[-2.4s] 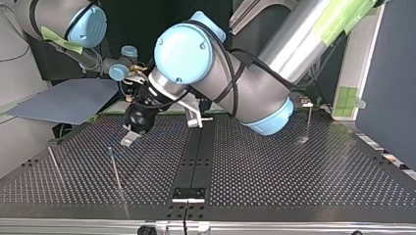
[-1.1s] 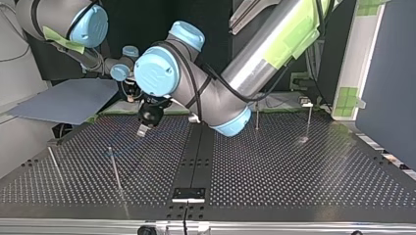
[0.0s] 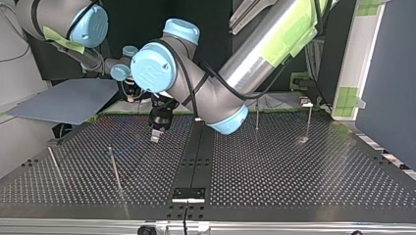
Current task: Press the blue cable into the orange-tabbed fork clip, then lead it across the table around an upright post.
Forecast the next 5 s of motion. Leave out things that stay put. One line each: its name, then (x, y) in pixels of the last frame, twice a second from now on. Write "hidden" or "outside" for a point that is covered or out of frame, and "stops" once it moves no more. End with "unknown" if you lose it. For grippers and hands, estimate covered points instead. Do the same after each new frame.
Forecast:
blue cable: (168, 132) (168, 133) (168, 133) (168, 133) (167, 135) (167, 138) (166, 141) (166, 146) (166, 147) (168, 145) (169, 144)
robot's left gripper: (158, 135) (137, 144) (121, 139) (117, 138) (129, 137) (138, 150) (138, 170) (117, 197) (124, 188) (140, 176) (141, 165)

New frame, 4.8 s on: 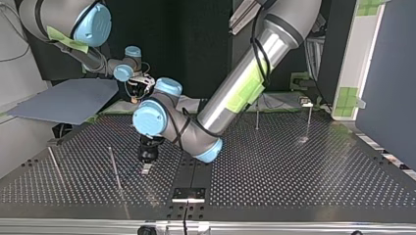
robot's left gripper: (144, 167) (141, 162) (129, 155) (115, 140) (114, 138) (119, 139) (129, 140) (138, 142) (138, 142) (140, 140) (135, 143)

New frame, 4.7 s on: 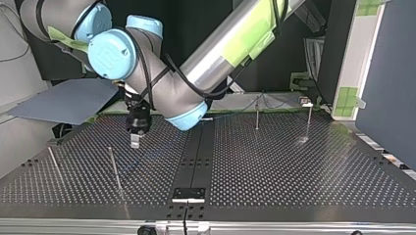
robot's left gripper: (138, 141) (131, 143) (131, 142) (140, 133) (150, 121) (156, 106) (166, 96) (178, 83) (191, 71) (208, 56) (225, 45)

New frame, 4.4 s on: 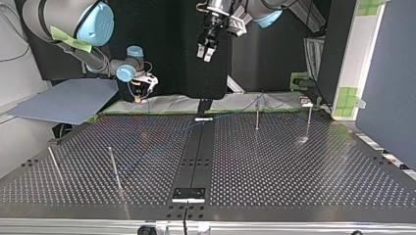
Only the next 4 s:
robot's left gripper: (204, 59) (224, 47) (228, 40) stops

